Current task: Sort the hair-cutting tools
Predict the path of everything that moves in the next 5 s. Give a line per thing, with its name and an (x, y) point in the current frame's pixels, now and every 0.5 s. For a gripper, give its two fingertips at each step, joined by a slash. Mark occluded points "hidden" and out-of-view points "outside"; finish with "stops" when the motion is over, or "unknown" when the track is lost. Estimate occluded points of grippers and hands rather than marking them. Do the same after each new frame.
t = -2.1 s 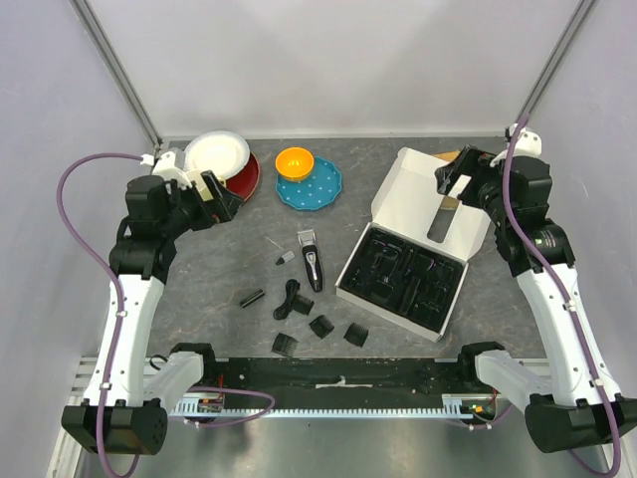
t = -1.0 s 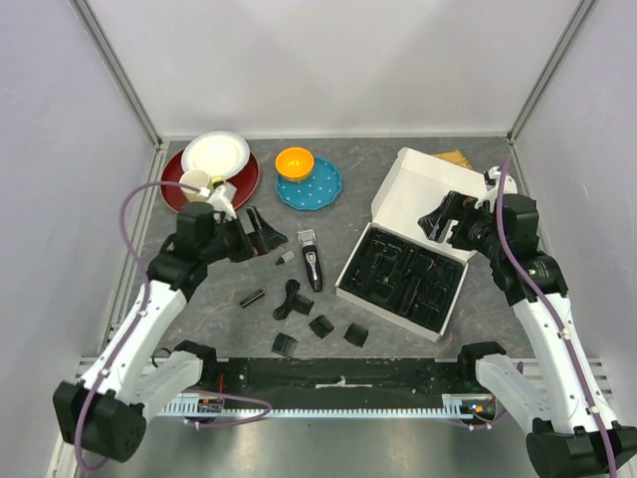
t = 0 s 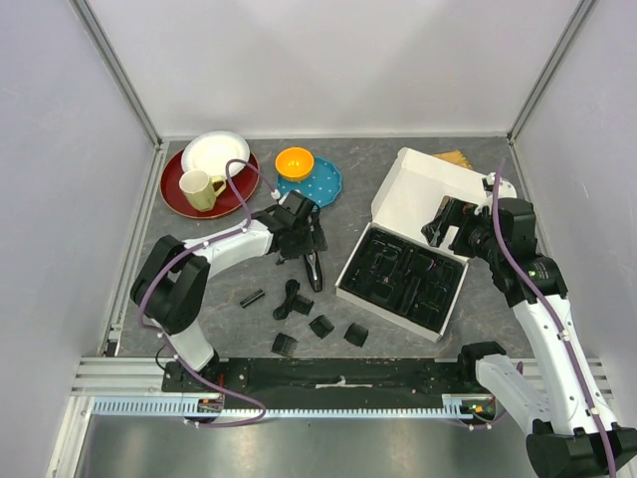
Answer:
black and silver hair clipper: (311, 260) (311, 260) (317, 257) (351, 257) (402, 266) (415, 275) (415, 278) (415, 280) stops
robot's left gripper: (298, 255)/(324, 248) (304, 257)/(321, 253) (305, 256)/(319, 253) (349, 243)/(363, 245) (400, 262)/(412, 268) (413, 266)/(425, 273) (408, 266)/(422, 270) (410, 273)/(424, 276) (409, 277)/(424, 280) (407, 270)/(429, 276) (408, 277)/(414, 279)
robot's right gripper: (425, 229)/(456, 237) (424, 230)/(456, 237) (424, 228)/(455, 236) (436, 212)/(468, 220) (463, 212)/(495, 217) (461, 215)/(492, 222) (457, 216)/(489, 224) (456, 217)/(487, 226) stops

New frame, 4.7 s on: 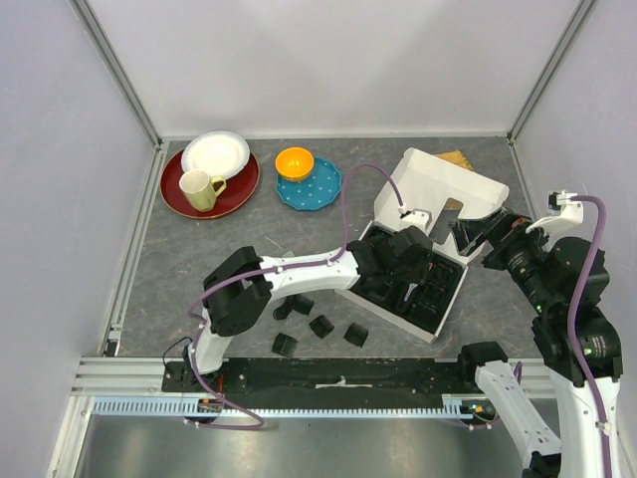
robot's left gripper: (412, 267)/(427, 271) (407, 283)/(413, 285) (408, 283)/(414, 285) (408, 284)/(414, 287) (378, 263)/(402, 273) (265, 279)/(299, 275) (237, 302)/(267, 290) (245, 304)/(273, 295) (252, 298)/(272, 293) (256, 292)/(284, 287) (261, 287)/(280, 285)
robot's right gripper: (452, 220)/(484, 229) (452, 221)/(483, 229) (450, 222)/(481, 231) (438, 232)/(469, 243) (437, 236)/(469, 247) (427, 248)/(458, 257) (420, 247)/(450, 256) stops

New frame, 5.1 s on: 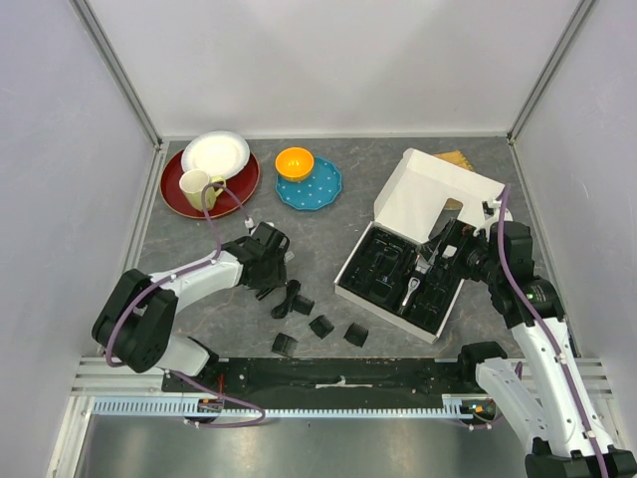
black cylindrical battery: (267, 291) (269, 293) (272, 297) (286, 289) (311, 270) hidden hidden hidden hidden hidden hidden
robot's left gripper: (260, 287)/(282, 285) (262, 289)/(284, 286) (274, 292)/(280, 291) (270, 285)/(277, 285) (348, 257)/(355, 259) (405, 241)/(411, 243) (413, 248)/(419, 251) (412, 252)/(418, 255) (407, 251)/(418, 259) (408, 252)/(415, 257) (408, 256)/(409, 257)
robot's right gripper: (419, 249)/(447, 259) (418, 249)/(445, 260) (417, 249)/(443, 259) (417, 249)/(444, 259) (422, 240)/(450, 250) (447, 227)/(479, 238) (455, 232)/(488, 243) stops

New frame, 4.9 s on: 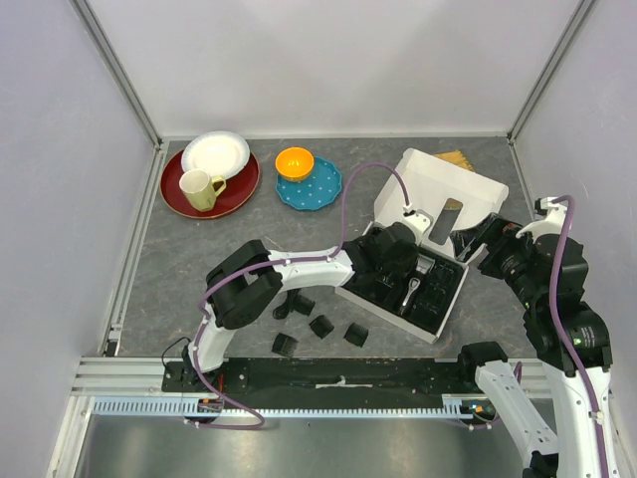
small oil bottle: hidden hidden hidden hidden hidden hidden (285, 258) (287, 257) (292, 255) (294, 255) (299, 256)
robot's left gripper: (408, 256)/(410, 257) (408, 258)/(409, 259) (406, 259)/(407, 260) (374, 223)/(395, 234) (274, 258)/(299, 256) (277, 267)/(297, 251) (277, 271)/(291, 250) (278, 266)/(290, 247) (282, 259)/(293, 248) (284, 258)/(302, 246) (293, 258)/(303, 252)
robot's right gripper: (454, 233)/(487, 245) (454, 233)/(487, 245) (454, 233)/(487, 245) (448, 238)/(481, 249) (435, 245)/(467, 254) stops

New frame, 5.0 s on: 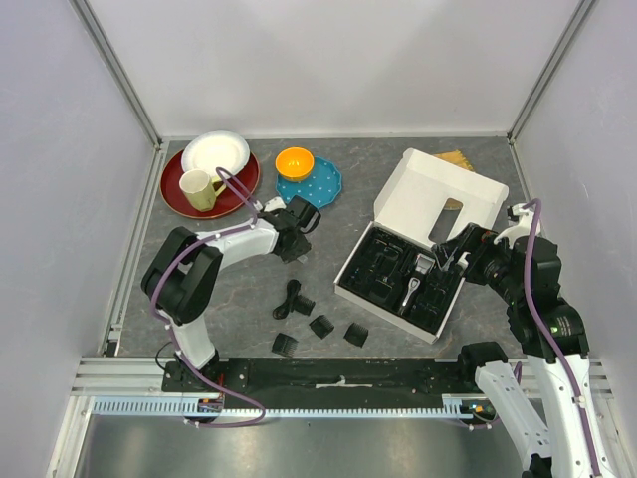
robot's left gripper: (293, 258)/(303, 252) (298, 257)/(304, 255) (328, 247)/(335, 248) (353, 249)/(359, 252) (355, 264)/(361, 268) (353, 270)/(360, 274) (349, 269)/(365, 280) (346, 257)/(355, 263) (355, 269)/(356, 270) (358, 272)/(359, 273) (359, 262)/(363, 264)

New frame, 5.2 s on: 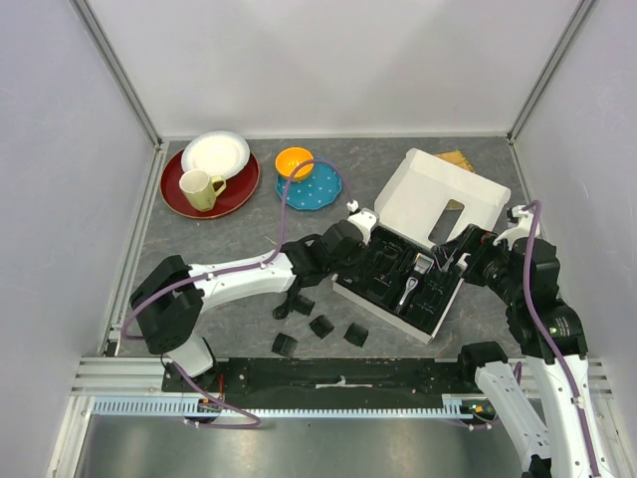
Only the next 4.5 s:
coiled black cable: (287, 300) (287, 300) (287, 300) (287, 300) (287, 300) (287, 300) (287, 301) (291, 292) (305, 262) (357, 248)
robot's left gripper: (357, 261)/(361, 263) (352, 266)/(357, 268) (356, 263)/(359, 265) (331, 233)/(361, 246) (272, 269)/(307, 271) (257, 291)/(289, 289) (278, 289)/(298, 289) (282, 283)/(291, 283) (301, 242)/(309, 241) (357, 226)/(364, 225)
robot's right gripper: (434, 248)/(464, 258) (434, 248)/(465, 258) (435, 248)/(465, 258) (435, 247)/(466, 255) (421, 231)/(449, 239) (414, 241)/(441, 248) (413, 242)/(440, 249) (409, 246)/(436, 250) (388, 256)/(416, 256) (420, 236)/(451, 238)

